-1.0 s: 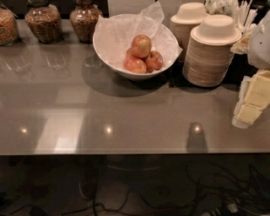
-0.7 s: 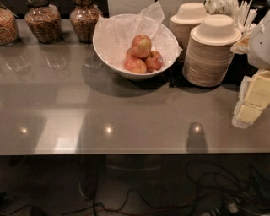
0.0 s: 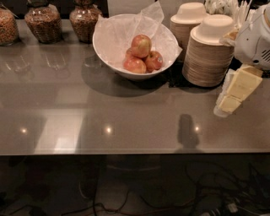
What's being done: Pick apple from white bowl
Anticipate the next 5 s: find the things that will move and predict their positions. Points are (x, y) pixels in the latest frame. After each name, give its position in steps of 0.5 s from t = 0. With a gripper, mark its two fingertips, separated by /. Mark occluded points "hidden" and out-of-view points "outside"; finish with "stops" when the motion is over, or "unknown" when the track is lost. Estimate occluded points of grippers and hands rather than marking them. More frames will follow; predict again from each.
robot gripper with yellow fingers: (221, 115)/(218, 111) (197, 96)/(194, 92) (178, 80)/(176, 76) (161, 69)/(159, 65) (150, 65)/(149, 62) (143, 62)/(143, 58) (140, 57)/(139, 53) (137, 54)/(137, 47) (135, 59)/(138, 40) (135, 59)/(138, 41) (138, 57)/(139, 42)

